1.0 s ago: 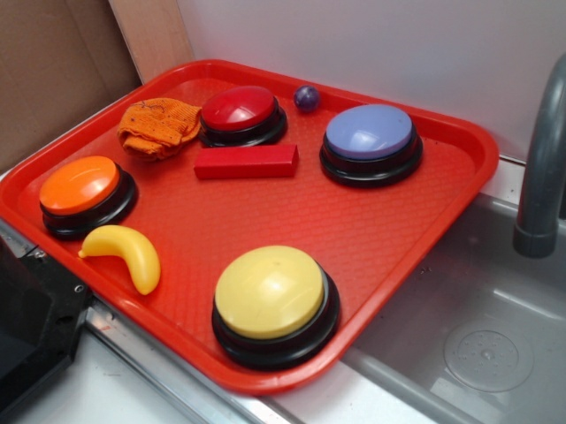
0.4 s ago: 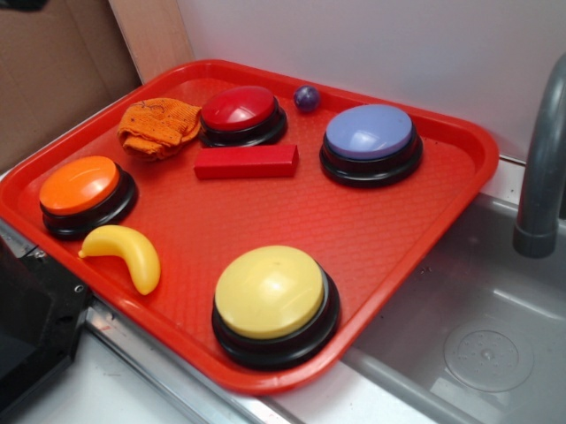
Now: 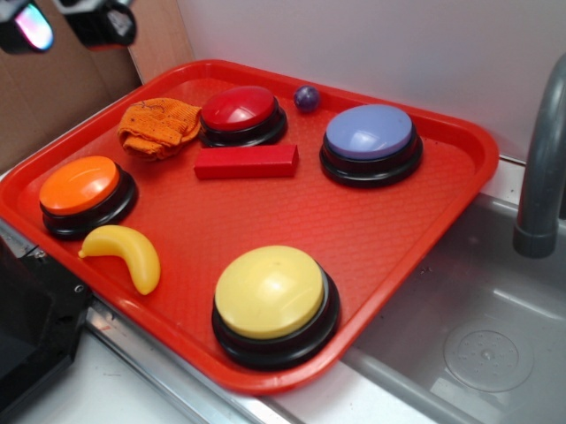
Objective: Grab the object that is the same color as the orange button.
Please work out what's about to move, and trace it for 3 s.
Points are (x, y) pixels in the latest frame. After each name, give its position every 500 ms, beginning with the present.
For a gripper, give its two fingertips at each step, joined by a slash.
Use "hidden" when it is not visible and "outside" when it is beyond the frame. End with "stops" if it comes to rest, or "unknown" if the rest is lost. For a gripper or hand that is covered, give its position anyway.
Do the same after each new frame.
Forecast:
orange cloth: (158, 129) (158, 129) (158, 129) (158, 130) (158, 131) (159, 115) (159, 106)
robot's right gripper: (50, 54)/(116, 47) (92, 102)/(155, 77) (111, 126)/(168, 101) (112, 141)/(167, 117) (126, 143)/(161, 126) (131, 126)/(151, 119) (158, 73)/(179, 69)

